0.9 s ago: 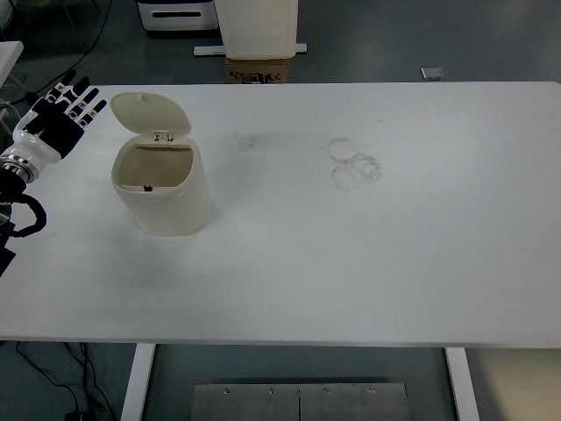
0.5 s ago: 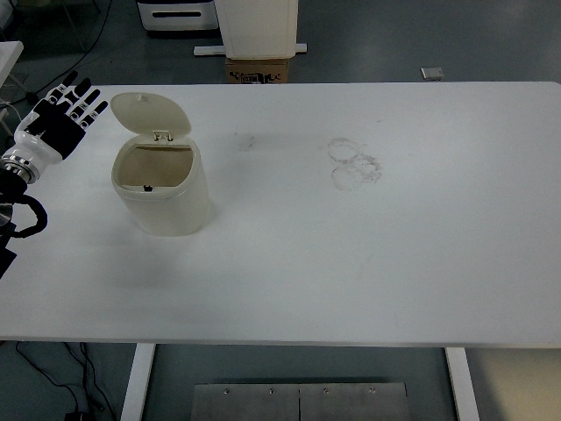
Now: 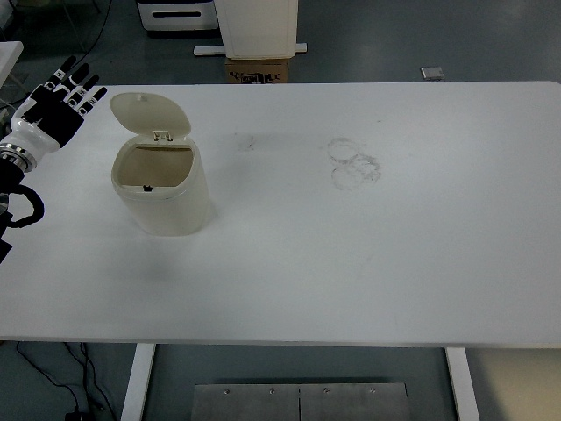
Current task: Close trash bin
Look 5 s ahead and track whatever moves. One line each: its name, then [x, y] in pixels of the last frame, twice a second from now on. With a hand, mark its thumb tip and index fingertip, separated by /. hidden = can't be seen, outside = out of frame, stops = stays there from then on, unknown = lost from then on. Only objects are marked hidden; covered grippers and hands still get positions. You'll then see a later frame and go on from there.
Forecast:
black and white robot hand: [87, 67]/[74, 57] [72, 42]/[58, 33] [89, 46]/[75, 36] [118, 56]/[103, 30] [128, 66]/[120, 17] [117, 86]/[123, 24] [112, 95]/[119, 28] [132, 102]/[142, 32] [145, 98]/[164, 23] [146, 101]/[175, 27] [152, 136]/[186, 66]

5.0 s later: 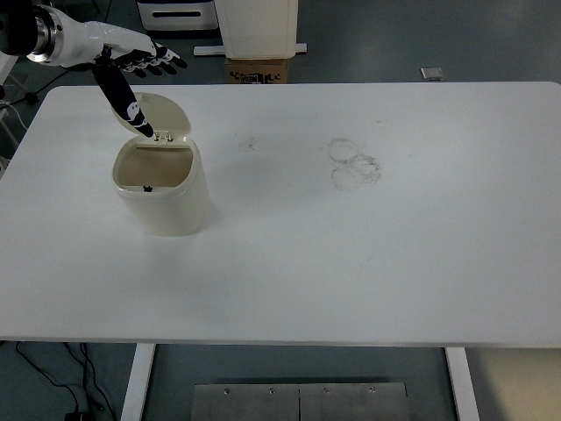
cream trash bin lid: [151, 115] [151, 115] [150, 122] [150, 134] [154, 154] [155, 161] stops
black and white robot hand: [152, 136]/[186, 66] [145, 147]/[186, 77] [143, 170]/[183, 102] [148, 193]/[187, 126] [150, 214]/[192, 150] [151, 223]/[193, 161] [152, 222]/[196, 160] [145, 195]/[189, 129] [166, 123]/[198, 52] [167, 22]/[167, 7] [117, 0]/[95, 0]

